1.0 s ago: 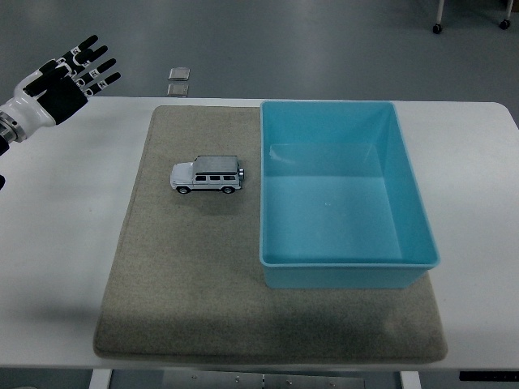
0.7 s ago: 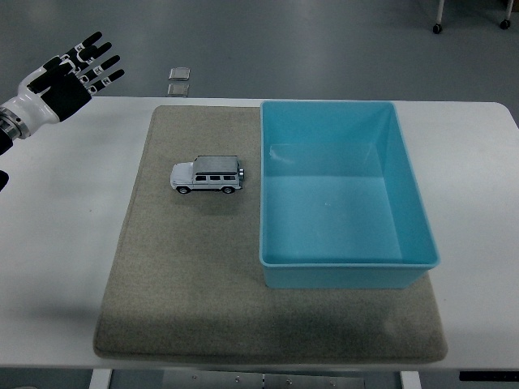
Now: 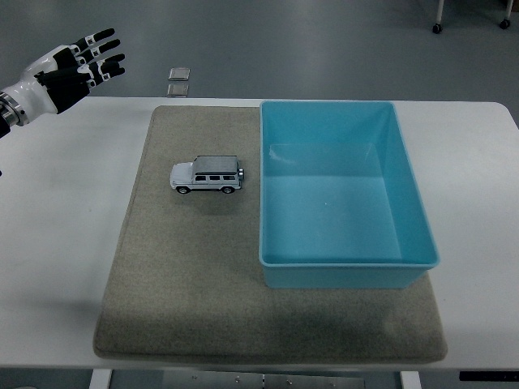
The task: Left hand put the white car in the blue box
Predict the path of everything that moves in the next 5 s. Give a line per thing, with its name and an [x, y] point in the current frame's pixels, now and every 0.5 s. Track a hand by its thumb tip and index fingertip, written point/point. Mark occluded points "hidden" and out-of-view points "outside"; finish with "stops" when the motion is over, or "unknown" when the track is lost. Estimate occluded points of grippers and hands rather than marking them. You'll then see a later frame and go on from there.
white toy car: [207, 174] [207, 174] [207, 174] [207, 174] [207, 174] [207, 174] [207, 174] [209, 174] [193, 164] [149, 132] [156, 79]
left robot hand: [88, 77]/[114, 31] [153, 151]/[170, 88] [181, 178]/[211, 120] [193, 191]/[229, 136] [197, 192]/[231, 139] [199, 198]/[232, 148] [201, 195]/[227, 153] [205, 189]/[224, 157] [188, 179]/[206, 148] [145, 147]/[162, 115] [152, 97]/[169, 60]

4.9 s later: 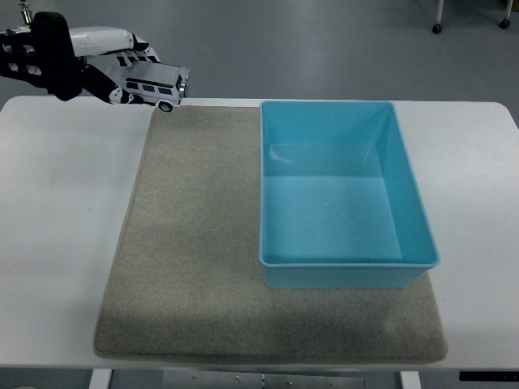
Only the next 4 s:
white toy car: [148, 83] [199, 60] [309, 125] [348, 169] [330, 181] stops
left robot hand: [144, 101]/[161, 65] [193, 79]/[212, 38] [298, 139]/[325, 105] [336, 181]/[363, 149] [319, 175]/[369, 112] [236, 63]/[242, 0] [149, 40]/[144, 0] [132, 48]/[120, 20] [142, 63]/[144, 38]

